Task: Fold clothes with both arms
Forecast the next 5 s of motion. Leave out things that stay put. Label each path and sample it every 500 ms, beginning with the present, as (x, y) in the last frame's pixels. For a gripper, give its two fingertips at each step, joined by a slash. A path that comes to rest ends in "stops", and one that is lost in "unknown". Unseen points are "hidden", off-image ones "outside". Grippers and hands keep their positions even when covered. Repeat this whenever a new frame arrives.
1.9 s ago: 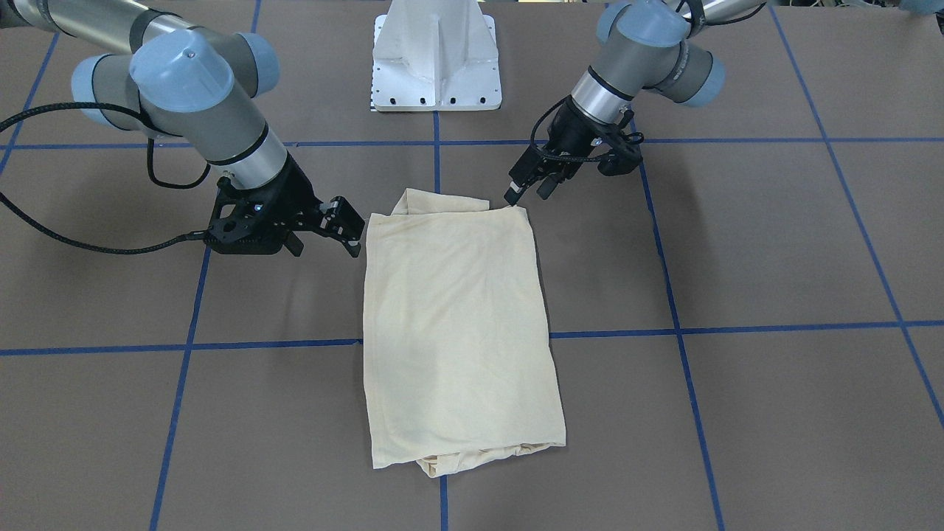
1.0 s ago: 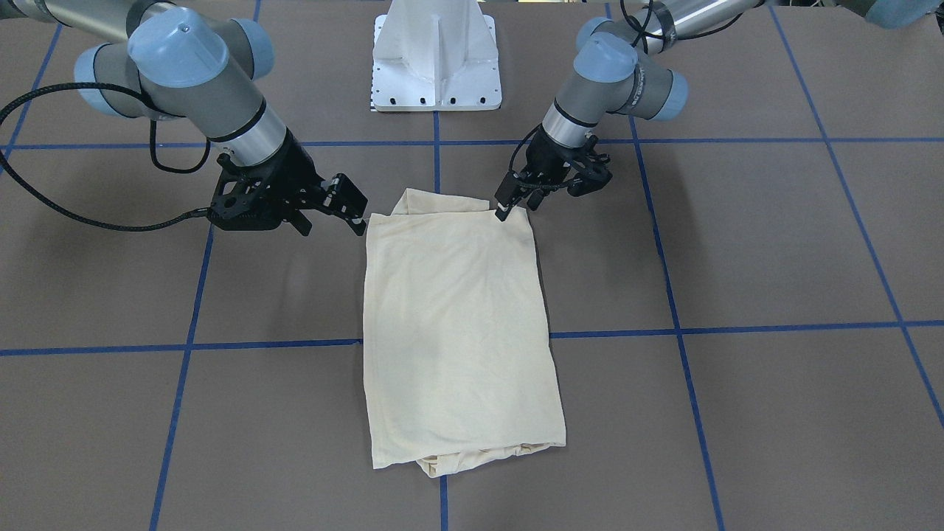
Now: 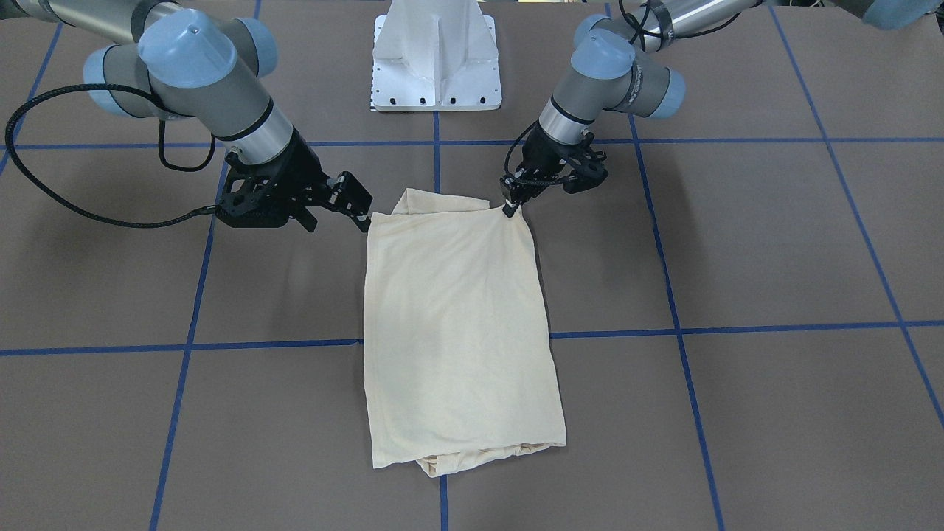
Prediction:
robot's right gripper: (367, 228)/(317, 228) (401, 213)/(358, 205) (419, 201)/(378, 188) (431, 214)/(391, 199) (427, 217)/(387, 201) (425, 217)/(388, 202) (422, 216)/(396, 205) (413, 211)/(412, 211) (413, 209)/(412, 209) (411, 208)/(411, 208) (405, 207)/(405, 207)

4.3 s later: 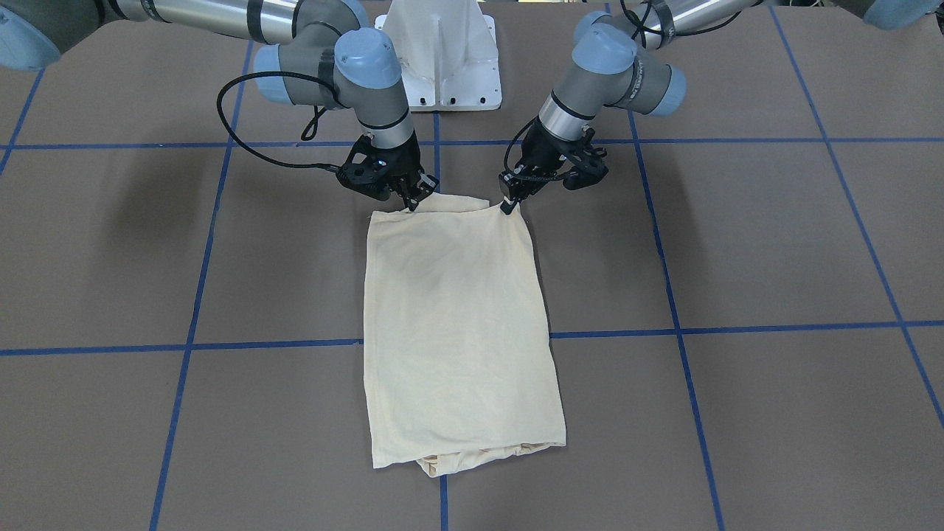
cream cloth garment: (459, 335) (459, 330) (459, 324) (456, 292) (454, 260) (455, 260) (459, 281) (462, 300) stops
robot's left gripper: (506, 212)/(505, 213) (506, 212)/(505, 212) (500, 198)/(498, 198) (487, 166)/(485, 166) (493, 135)/(492, 135) (494, 138)/(492, 138) (510, 190)/(508, 190) (537, 272)/(536, 273) (545, 290)/(543, 290) (542, 305)/(534, 308) (559, 313)/(522, 327)
robot's right gripper: (413, 206)/(412, 206) (407, 209)/(406, 209) (405, 197)/(405, 197) (401, 158)/(400, 157) (397, 135)/(396, 135) (391, 149)/(390, 148) (388, 188)/(388, 188) (397, 275)/(396, 275) (406, 322)/(406, 322) (397, 334)/(396, 334) (408, 342)/(396, 334)

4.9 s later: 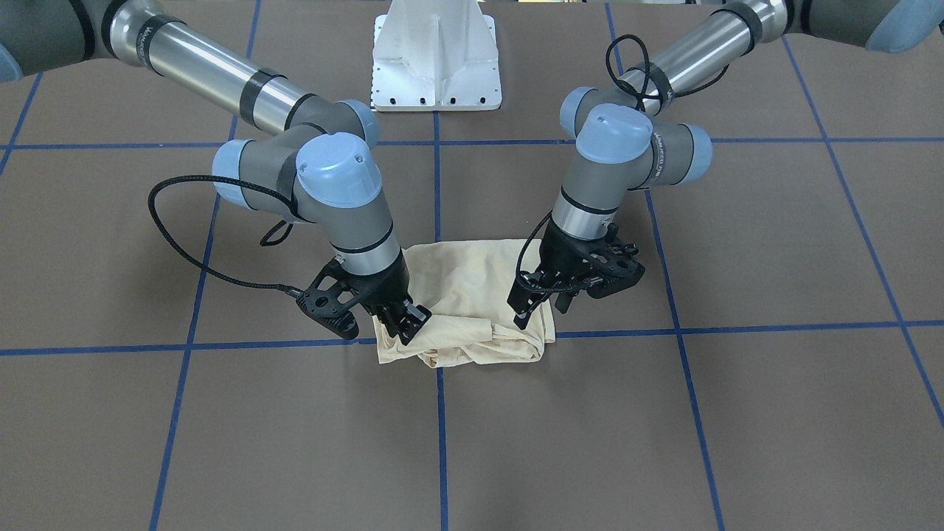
robot's left gripper: (556, 313)/(522, 326) (590, 317)/(549, 333) (634, 309)/(592, 321) (645, 305)/(602, 317) (648, 305)/(605, 317) (647, 303)/(605, 315) (652, 304)/(609, 315) (708, 273)/(660, 274) (797, 255)/(751, 260) (839, 266)/(795, 274) (877, 262)/(823, 264)
robot's right gripper: (407, 340)/(397, 334) (431, 342)/(392, 322) (466, 305)/(413, 296) (471, 302)/(417, 303) (473, 333)/(419, 335) (462, 378)/(406, 380) (456, 398)/(395, 401) (393, 377)/(327, 380) (238, 333)/(169, 333) (154, 319)/(86, 313) (68, 312)/outside

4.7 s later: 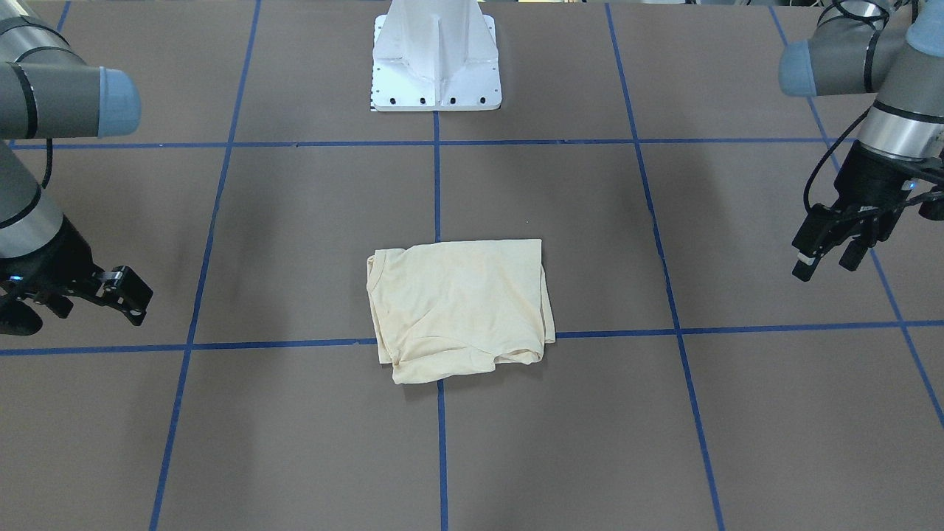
robot's left gripper: (847, 271)/(802, 280) (904, 252)/(845, 250) outside outside outside outside stops
robot's right gripper: (129, 320)/(60, 314) (27, 302)/outside outside outside outside outside outside outside outside outside outside

